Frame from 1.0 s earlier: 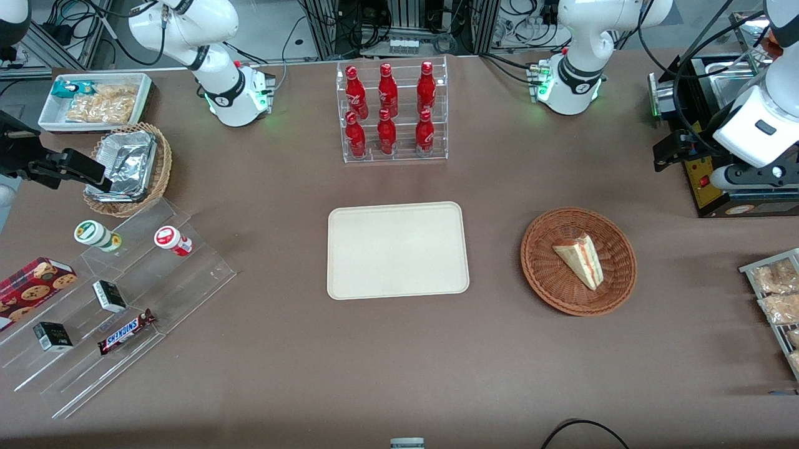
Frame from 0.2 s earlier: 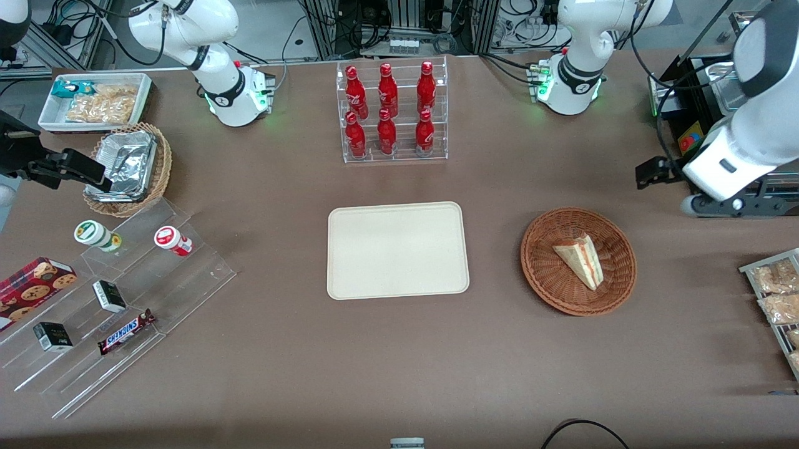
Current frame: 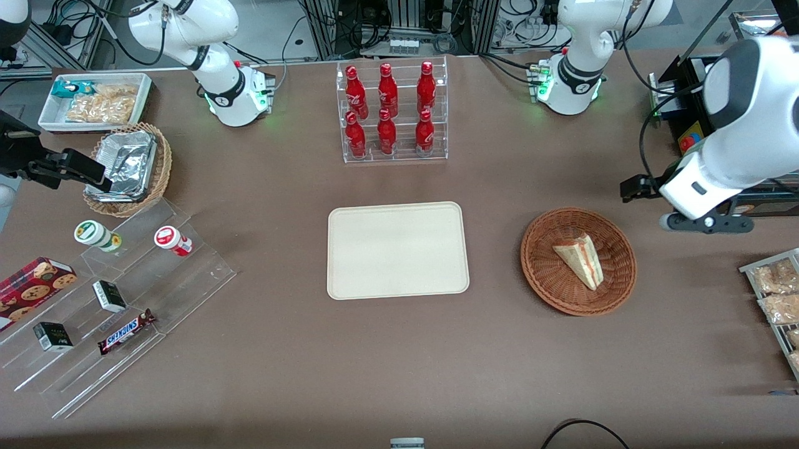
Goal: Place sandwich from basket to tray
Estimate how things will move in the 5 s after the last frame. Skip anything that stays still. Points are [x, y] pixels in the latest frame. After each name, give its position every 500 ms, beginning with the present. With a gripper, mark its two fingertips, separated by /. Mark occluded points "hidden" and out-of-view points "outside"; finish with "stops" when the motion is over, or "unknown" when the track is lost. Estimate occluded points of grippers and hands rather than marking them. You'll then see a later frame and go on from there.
wrapped triangular sandwich: [581, 259] [581, 259] [581, 259] [581, 259] [581, 259] [581, 260] [578, 259] [551, 252] [496, 251] [442, 251] [413, 250]
gripper: [626, 199]/[671, 200] [597, 222]/[637, 223] [577, 235]/[613, 229] [574, 248]/[600, 229] [570, 254]/[594, 233] [570, 256]/[586, 241] [579, 249]/[584, 245] [549, 237]/[554, 235] [485, 223]/[491, 222] [433, 230]/[438, 229] [402, 239]/[408, 237]

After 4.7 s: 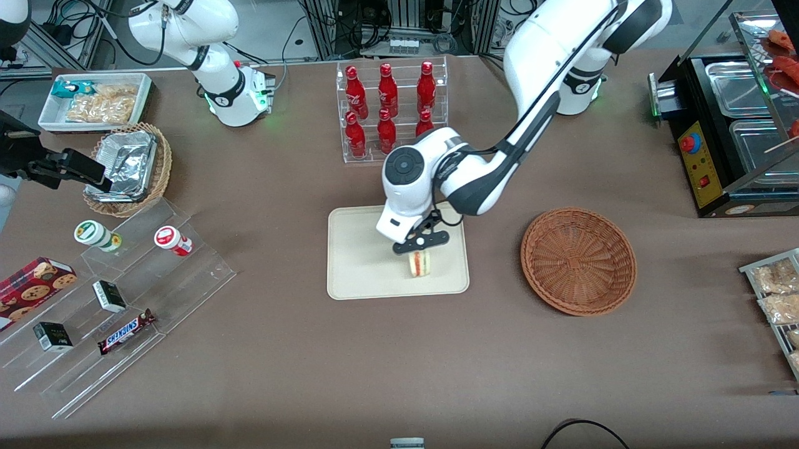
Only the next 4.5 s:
wrapped triangular sandwich: [418, 251] [408, 249] [399, 247] stops
gripper: [415, 234]/[420, 233] [398, 238]/[403, 237] [394, 233]/[399, 231] [378, 236]/[403, 230] [383, 229]/[419, 220] [416, 240]/[452, 227] [464, 234]/[502, 224] [518, 216]/[561, 208] [593, 188]/[640, 186] [634, 175]/[683, 172]

